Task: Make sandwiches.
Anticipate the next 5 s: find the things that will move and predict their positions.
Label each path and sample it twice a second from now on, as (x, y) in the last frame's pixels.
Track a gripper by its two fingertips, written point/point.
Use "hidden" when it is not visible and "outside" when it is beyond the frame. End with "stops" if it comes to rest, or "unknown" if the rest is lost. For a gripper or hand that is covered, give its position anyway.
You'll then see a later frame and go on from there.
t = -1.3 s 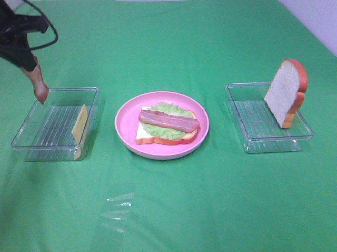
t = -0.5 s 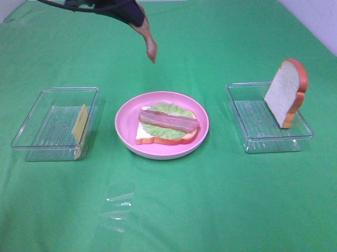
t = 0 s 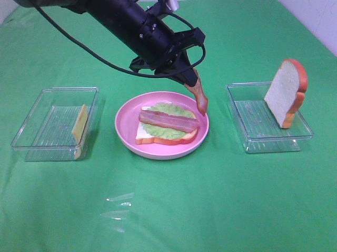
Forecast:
bacon strip: (196, 92) (187, 100) (177, 109) (168, 117) (164, 122) stops
yellow cheese slice: (80, 124) (80, 124) (80, 124) (80, 124) (80, 124) (80, 124) (80, 124) (80, 124) (80, 124) (81, 124) (87, 103)
left gripper: (192, 86)/(197, 81) (176, 95)/(185, 91) (160, 103)/(173, 101) (144, 108)/(161, 108) (120, 72)/(165, 73) (51, 82)/(105, 86) (55, 107)/(106, 112) (63, 124)/(103, 128) (74, 125)/(94, 128) (82, 126)/(89, 127) (88, 98)/(91, 97)

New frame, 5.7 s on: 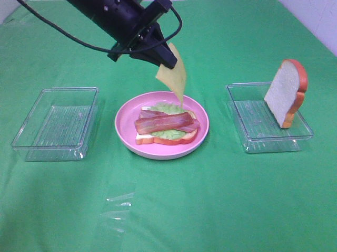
yellow cheese slice: (173, 72) (185, 101) (181, 113) (175, 118) (170, 118) (165, 118) (161, 118) stops
left gripper: (172, 68)/(176, 62) (185, 98)/(189, 92) (180, 109)/(184, 103) (166, 114)/(170, 109) (155, 106)/(171, 101) (143, 96)/(173, 91) (115, 83)/(156, 79) (42, 60)/(89, 60) (1, 66)/(26, 68) outside outside

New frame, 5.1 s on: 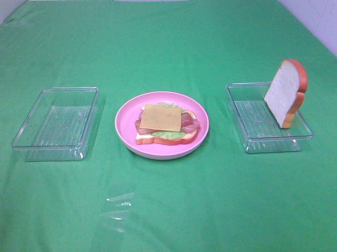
right gripper: outside outside outside outside outside outside (282, 67)/(328, 70) (273, 86)/(316, 89) (278, 89)/(304, 90) (283, 90)/(298, 90) (286, 90)/(299, 89)

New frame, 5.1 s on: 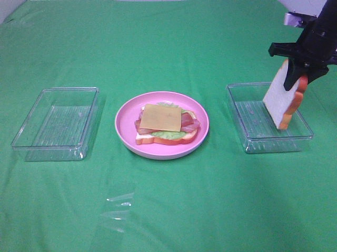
white bread slice: (285, 93) (277, 55) (219, 53) (165, 78) (157, 99) (158, 105) (161, 109) (163, 111) stops
right gripper: (287, 90)/(300, 89) (281, 52)/(293, 53) (225, 49)/(235, 53) (169, 74)/(178, 80) (160, 96)/(169, 101) (160, 99)/(173, 109) (171, 96)/(196, 107) (234, 85)/(272, 90) (296, 75)/(336, 77) outside outside

